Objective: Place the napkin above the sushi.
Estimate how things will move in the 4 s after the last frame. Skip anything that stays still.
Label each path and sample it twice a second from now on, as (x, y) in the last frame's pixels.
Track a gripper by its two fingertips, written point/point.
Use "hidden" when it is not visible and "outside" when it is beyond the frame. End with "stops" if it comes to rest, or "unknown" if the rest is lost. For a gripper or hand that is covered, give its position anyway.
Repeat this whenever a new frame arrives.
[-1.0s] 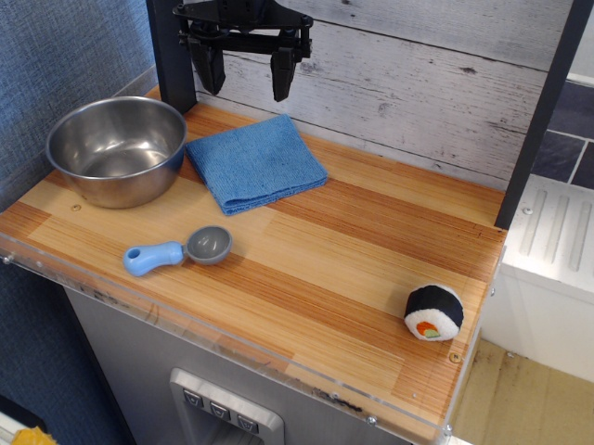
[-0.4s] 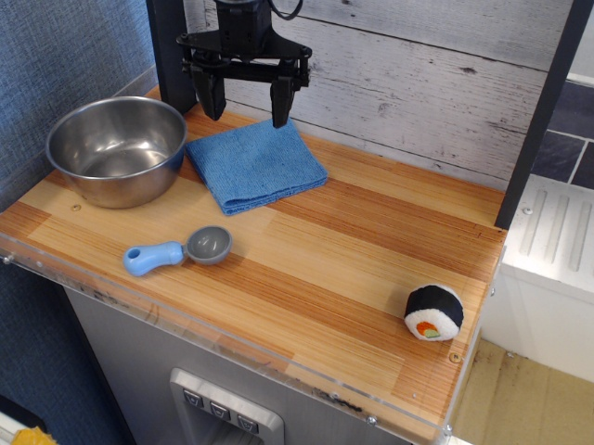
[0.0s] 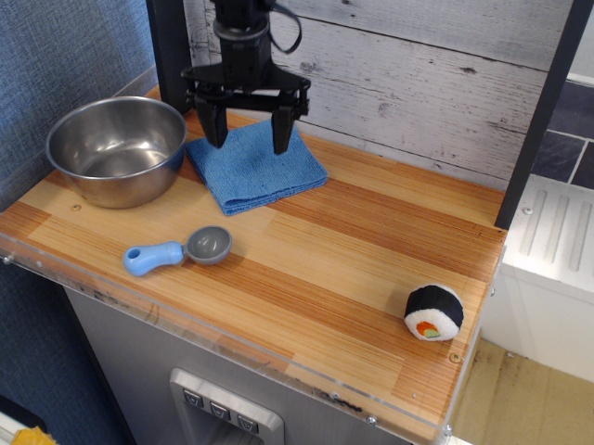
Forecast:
blue folded napkin: (257, 164) (257, 163) (259, 163) (279, 168) (310, 174) (362, 193) (417, 215) (408, 220) (408, 220)
black robot gripper: (218, 146)/(279, 153) (216, 172)/(274, 178) (220, 180)/(278, 185) (240, 184)/(297, 191) (269, 190)/(328, 198) (317, 206)/(377, 220) (368, 225)/(431, 245) (362, 209)/(430, 229) (386, 164)/(461, 184)

